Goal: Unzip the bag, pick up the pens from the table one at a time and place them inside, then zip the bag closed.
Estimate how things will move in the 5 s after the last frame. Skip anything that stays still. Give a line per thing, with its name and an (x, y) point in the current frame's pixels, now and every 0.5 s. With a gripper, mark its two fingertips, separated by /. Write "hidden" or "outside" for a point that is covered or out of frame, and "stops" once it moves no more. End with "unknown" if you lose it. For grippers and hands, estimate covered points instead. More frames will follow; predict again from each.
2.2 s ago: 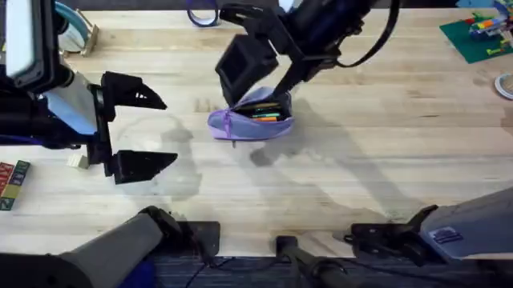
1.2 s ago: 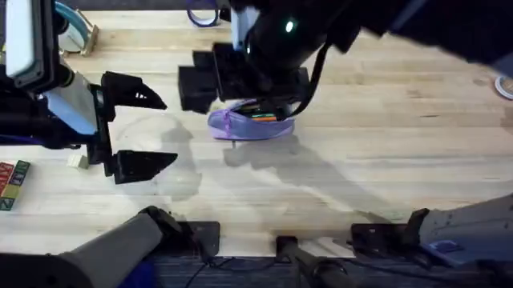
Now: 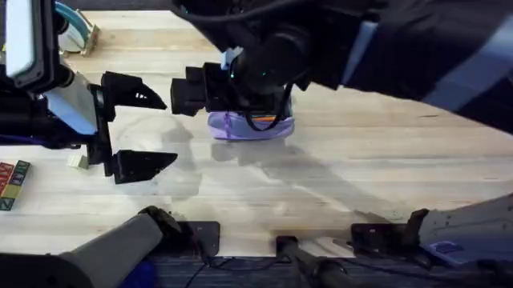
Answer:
robot's left gripper: (166, 109)/(176, 152) (166, 109)/(176, 152) (166, 109)/(176, 152) (166, 109)/(176, 152) (166, 109)/(176, 152) (166, 109)/(176, 152) (165, 106)/(175, 150) (163, 104)/(174, 147) (162, 96)/(174, 138) (166, 96)/(176, 134) (170, 91)/(181, 124)
robot's right gripper: (194, 110)/(242, 112) (196, 120)/(240, 122) (194, 124)/(234, 126) (213, 127)/(230, 129) (226, 126)/(226, 126) (226, 125)/(226, 125) (227, 109)/(227, 109) (228, 91)/(228, 91) (225, 94)/(225, 94) stops

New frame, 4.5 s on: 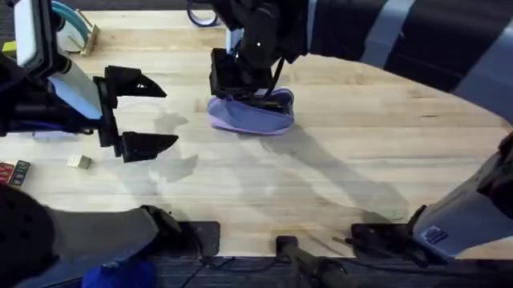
robot's left gripper: (166, 96)/(176, 134) (170, 91)/(181, 124) (189, 83)/(197, 117) (212, 79)/(217, 113) (222, 88)/(226, 118) (229, 95)/(230, 106) (230, 99)/(230, 102) (230, 99)/(230, 101) (230, 100)/(231, 100) stops
robot's right gripper: (225, 94)/(225, 94) (225, 94)/(225, 94) (225, 94)/(225, 94) (225, 94)/(225, 94) (225, 94)/(225, 94) (225, 94)/(225, 94) (226, 94)/(226, 94) (245, 93)/(245, 93) (276, 91)/(276, 91) (304, 87)/(304, 87) (312, 85)/(312, 85)

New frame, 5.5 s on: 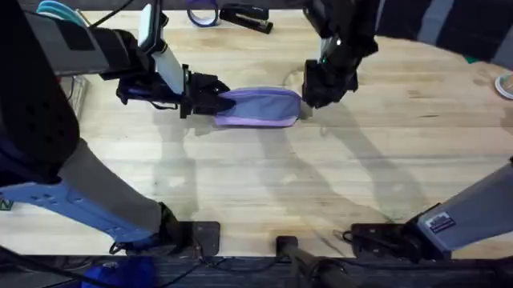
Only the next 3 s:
robot's left gripper: (234, 99)/(234, 99) (234, 99)/(234, 99) (232, 99)/(232, 99) (231, 95)/(232, 102) (229, 81)/(233, 111) (226, 77)/(231, 107) (209, 53)/(219, 89)
robot's right gripper: (316, 104)/(316, 104) (318, 116)/(318, 116) (310, 91)/(333, 93) (311, 43)/(355, 46) (312, 42)/(356, 45) (313, 45)/(357, 48) (308, 64)/(354, 52)

